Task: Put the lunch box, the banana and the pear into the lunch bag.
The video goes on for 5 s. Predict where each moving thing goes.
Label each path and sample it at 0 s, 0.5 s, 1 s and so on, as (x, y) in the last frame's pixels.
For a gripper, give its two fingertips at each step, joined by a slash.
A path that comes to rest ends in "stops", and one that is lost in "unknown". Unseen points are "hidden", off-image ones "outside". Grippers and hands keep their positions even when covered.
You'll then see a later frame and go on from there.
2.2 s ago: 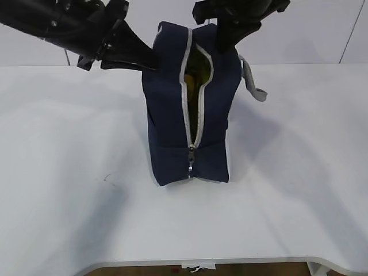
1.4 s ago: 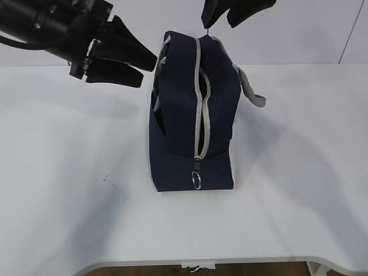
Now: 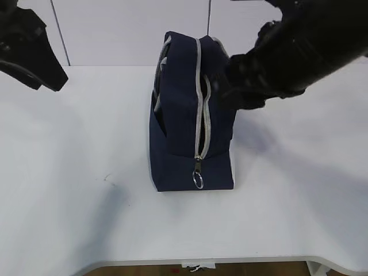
robot's right gripper: (221, 105)/(244, 98) (197, 141)/(218, 130) (200, 171)/(219, 158) (195, 187)/(213, 174) (191, 194)/(209, 182) (192, 193)/(207, 184) (191, 192)/(206, 185) (195, 187)/(207, 182) (198, 184)/(201, 182) (193, 185)/(193, 185) (198, 172)/(198, 172)

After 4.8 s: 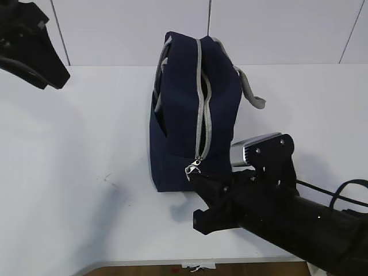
navy lunch bag: (194, 114) (193, 113) (189, 107) (183, 105) (177, 102) (172, 106) (170, 107) (170, 107) (166, 114) (161, 118) (159, 119)
robot's left gripper: (48, 83)/(63, 83) (48, 83)/(63, 83) (37, 101)/(52, 104) (56, 129)/(68, 133) (98, 119)/(108, 124) (113, 115)/(125, 121) (121, 112)/(132, 118) (137, 114)/(144, 118) (134, 132)/(134, 132) (126, 130)/(126, 131) (121, 126)/(121, 127)
robot's right gripper: (195, 179)/(195, 179) (204, 160)/(204, 160) (190, 126)/(190, 126) (176, 87)/(176, 87) (171, 63)/(171, 63) (163, 77)/(163, 77) (160, 64)/(160, 64) (159, 57)/(159, 57) (158, 54)/(158, 54) (170, 47)/(170, 47) (181, 44)/(181, 44)

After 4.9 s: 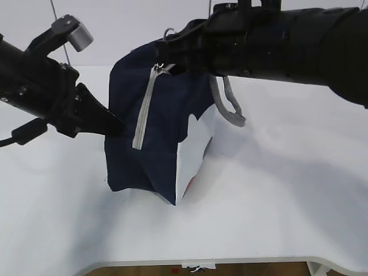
navy lunch bag: (159, 119) (159, 118) (159, 120) (164, 122) (164, 124) (160, 125) (156, 128) (155, 133) (156, 137) (154, 140) (148, 143)
robot's left gripper: (122, 128)/(122, 128) (120, 128)/(120, 128) (115, 131)/(115, 131) (115, 134)/(115, 135) (115, 136)/(115, 136) (118, 136)/(118, 136) (106, 134)/(106, 134) (103, 136)/(103, 136) (104, 133)/(106, 136) (104, 72)/(115, 80) (130, 34)/(144, 35)
robot's right gripper: (179, 44)/(179, 44) (197, 38)/(197, 38) (200, 9)/(200, 9) (225, 13)/(225, 13) (227, 16)/(227, 16) (219, 41)/(219, 41) (214, 26)/(214, 26) (232, 29)/(232, 29) (231, 45)/(231, 45) (221, 46)/(221, 46) (207, 44)/(207, 44)

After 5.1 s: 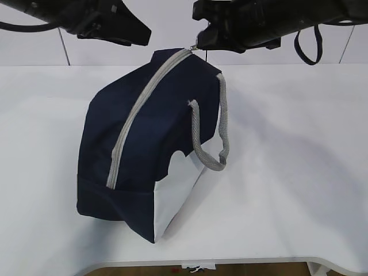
navy lunch bag: (148, 143) (149, 143) (150, 144) (152, 146) (149, 147) (150, 145) (150, 145) (150, 145) (150, 145) (149, 145) (141, 136)
robot's left gripper: (135, 39)/(149, 39) (152, 59)/(165, 55) (165, 61)/(178, 58) (174, 68)/(180, 68) (162, 65)/(162, 65) (145, 55)/(145, 55) (131, 50)/(142, 50) (131, 53)/(146, 52) (133, 73)/(148, 73) (136, 86)/(146, 86) (132, 77)/(133, 77)
robot's right gripper: (206, 44)/(206, 44) (206, 44)/(206, 44) (206, 44)/(206, 44) (205, 44)/(205, 44) (205, 44)/(205, 44) (207, 35)/(207, 35) (207, 34)/(207, 34) stops

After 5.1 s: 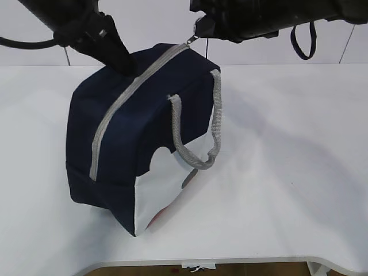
navy lunch bag: (139, 133) (125, 123) (117, 124) (117, 126) (122, 130) (130, 137) (131, 140) (132, 143) (130, 142) (124, 140) (123, 140)
robot's left gripper: (126, 69)/(126, 69) (108, 54)/(109, 54) (106, 51)/(107, 52) (106, 52)/(106, 53) (113, 56)/(113, 57) (131, 78)/(131, 79) (133, 83)/(133, 83) (131, 82)/(133, 84) (122, 79)/(132, 85) (96, 68)/(113, 78) (68, 46)/(88, 58)
robot's right gripper: (207, 30)/(207, 30) (207, 41)/(207, 41) (215, 59)/(215, 59) (211, 81)/(211, 81) (212, 82)/(212, 82) (213, 83)/(213, 83) (206, 82)/(221, 85) (209, 73)/(226, 71) (238, 76)/(256, 71) (268, 86)/(286, 78) (269, 71)/(287, 65)

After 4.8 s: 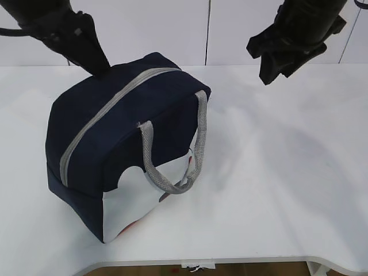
robot's left gripper: (84, 61)/(102, 72) (25, 15)/(50, 26) outside outside stops
robot's right gripper: (271, 79)/(288, 73) (280, 45)/(300, 41) (360, 65)/outside outside outside stops

